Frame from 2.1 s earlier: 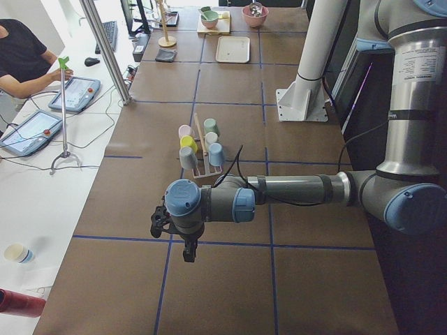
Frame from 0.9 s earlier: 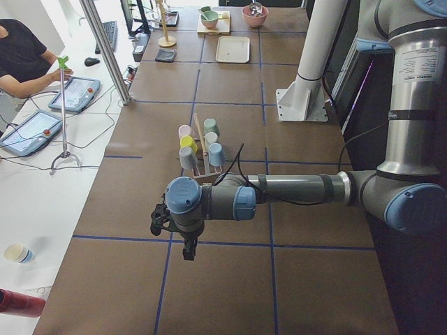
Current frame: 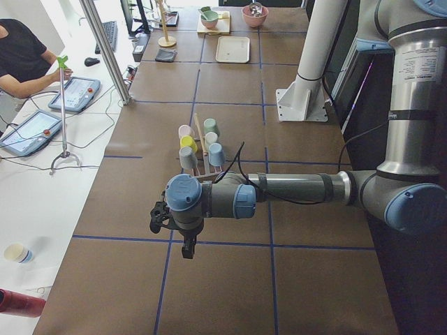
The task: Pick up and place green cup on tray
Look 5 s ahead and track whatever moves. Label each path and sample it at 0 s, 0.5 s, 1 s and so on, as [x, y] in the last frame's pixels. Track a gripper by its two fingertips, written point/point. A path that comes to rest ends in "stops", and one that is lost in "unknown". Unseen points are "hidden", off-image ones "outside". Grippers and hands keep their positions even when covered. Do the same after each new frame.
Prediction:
robot's right gripper: [225, 5]/outside [225, 6]/[225, 1] [227, 9]/[227, 4] [230, 17]/[230, 12] [232, 27]/[233, 22] [234, 36]/[234, 31] [234, 39]/[235, 33] [234, 39]/[235, 35] stops

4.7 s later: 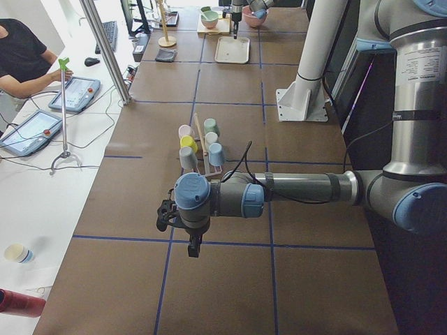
cream tray: [232, 50] [229, 44] [225, 39] [215, 40] [214, 59] [224, 87] [226, 96] [226, 103] stops
robot's left gripper: [196, 251]/[201, 224] [195, 250]/[200, 224] [195, 250]/[200, 224] [195, 250]/[200, 224] [195, 250]/[200, 223] [196, 250]/[201, 224] [196, 251]/[201, 224] [196, 250]/[200, 224] [194, 249]/[199, 223] [188, 238]/[196, 213] [183, 207]/[194, 184]
robot's right gripper: [235, 39]/[235, 38] [234, 38]/[234, 37] [229, 29]/[229, 29] [218, 28]/[218, 28] [221, 48]/[221, 48] [228, 72]/[228, 72] [229, 80]/[229, 80] [228, 83]/[228, 82] [224, 79]/[224, 75] [214, 57]/[216, 51] [208, 38]/[208, 31]

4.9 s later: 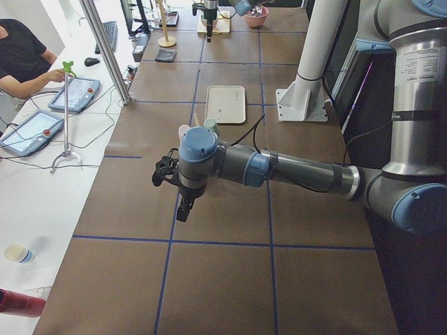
robot's left gripper: [184, 218]/[194, 194] [188, 174]/[202, 157] [194, 141]/[212, 133] [194, 119]/[213, 121] [201, 107]/[218, 120] [210, 101]/[224, 117] [210, 102]/[220, 116] [211, 107]/[220, 120] [212, 112]/[219, 124] [210, 116]/[216, 128] [206, 121]/[213, 132]
robot's right gripper: [209, 43]/[209, 35] [209, 28]/[208, 21] [215, 19]/[213, 12] [216, 17]/[214, 10] stops

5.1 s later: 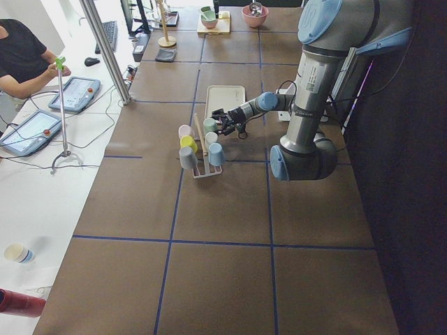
green cup: [211, 128] [210, 127] [209, 127] [209, 127] [208, 124] [207, 122] [207, 121] [207, 118] [209, 114] [211, 105] [213, 95]
robot's left gripper: [206, 123]/[213, 134] [204, 126]/[211, 138] [201, 127]/[208, 138] [201, 128]/[206, 137] [198, 127]/[203, 135] [197, 124]/[202, 133] [198, 124]/[203, 132] [199, 122]/[204, 131] [201, 116]/[206, 125] [201, 111]/[206, 120] [201, 95]/[207, 106]

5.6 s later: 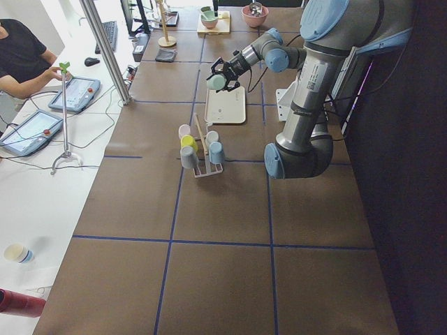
green cup: [216, 82] [217, 81] [218, 79] [218, 82] [219, 86] [220, 90] [220, 92] [220, 94] stops
robot's left gripper: [207, 81]/[215, 92] [211, 76]/[220, 80] [210, 79]/[218, 78] [211, 86]/[219, 81] [214, 92]/[221, 86] [214, 95]/[221, 90] stops

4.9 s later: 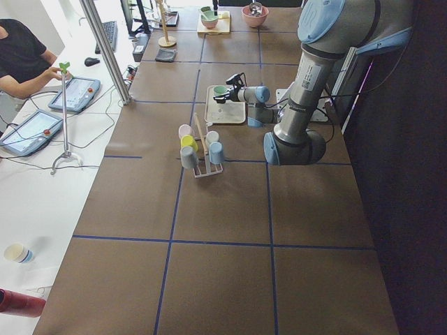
robot's left gripper: [214, 98]/[222, 92] [214, 98]/[224, 91] [214, 92]/[224, 84] [207, 78]/[218, 70] [189, 74]/[201, 67] [163, 88]/[176, 78] [148, 131]/[162, 115] [156, 184]/[169, 165] [175, 224]/[185, 201] [198, 239]/[204, 215] [201, 248]/[206, 222]
robot's right gripper: [216, 16]/[215, 10] [216, 16]/[215, 10] [216, 15]/[215, 10] [215, 15]/[215, 9] [214, 13]/[213, 8] [213, 11]/[212, 6] [213, 10]/[212, 5] [212, 3]/outside [217, 1]/outside stops

